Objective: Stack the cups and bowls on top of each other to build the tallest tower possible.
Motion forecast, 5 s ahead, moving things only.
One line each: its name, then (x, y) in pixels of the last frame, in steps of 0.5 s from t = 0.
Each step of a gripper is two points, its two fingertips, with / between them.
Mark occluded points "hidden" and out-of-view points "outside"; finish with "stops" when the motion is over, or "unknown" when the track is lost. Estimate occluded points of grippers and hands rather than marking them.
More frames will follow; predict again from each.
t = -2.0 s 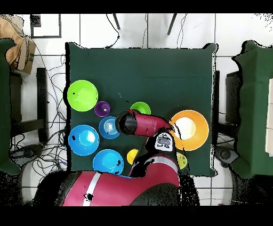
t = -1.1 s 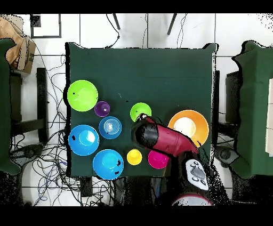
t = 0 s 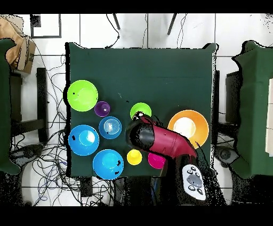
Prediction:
small green bowl: (141, 113) (141, 113) (141, 113) (141, 113) (141, 113) (141, 113) (141, 113) (142, 114) (143, 114) (144, 113) (146, 110)
gripper: (145, 115)/(152, 119) (144, 117)/(151, 122) (144, 120)/(150, 124) (143, 121)/(150, 126) (144, 120)/(150, 124) (145, 118)/(151, 122) (146, 116)/(152, 120) (147, 116)/(154, 120) (148, 116)/(154, 121) (151, 116)/(153, 117) (153, 114)/(154, 114)

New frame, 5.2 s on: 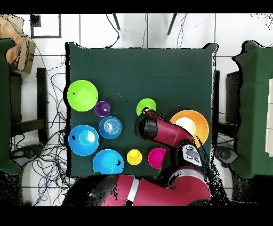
small green bowl: (146, 108) (150, 107) (160, 115) (174, 127) (192, 144) (189, 146) (180, 139) (174, 137) (174, 136) (176, 134) (179, 132)
gripper: (154, 113)/(154, 113) (159, 111)/(159, 111) (167, 117)/(167, 117) (184, 134)/(184, 134) (201, 150)/(201, 150) (197, 152)/(197, 152) (187, 141)/(187, 141) (180, 139)/(180, 139) (180, 139)/(180, 139) (183, 136)/(183, 136) (187, 134)/(187, 134)

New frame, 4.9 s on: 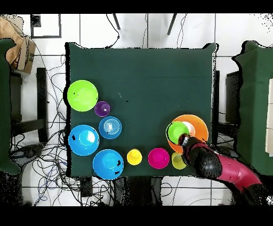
small green bowl: (178, 133) (184, 132) stops
gripper: (186, 134)/(186, 134) (190, 133)/(190, 133) (191, 133)/(191, 133) (190, 132)/(190, 132) (188, 131)/(191, 132) (187, 130)/(195, 132) (185, 129)/(193, 131) (175, 123)/(184, 125) (160, 121)/(169, 122) (159, 121)/(167, 123) (162, 123)/(170, 125)

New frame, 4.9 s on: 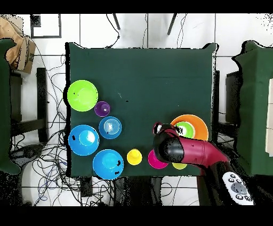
gripper: (161, 123)/(170, 125) (162, 123)/(171, 124) (154, 121)/(162, 122) (145, 119)/(153, 121) (144, 114)/(152, 117) (142, 111)/(151, 114) (139, 112)/(147, 115) (134, 113)/(142, 116) (127, 112)/(135, 115) stops

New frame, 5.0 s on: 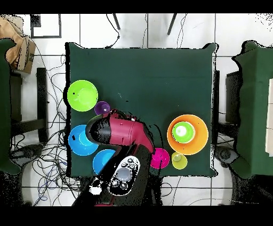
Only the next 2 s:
gripper: (127, 113)/(135, 116) (123, 112)/(132, 116) (125, 112)/(133, 116) (118, 129)/(128, 134) (117, 140)/(126, 146)

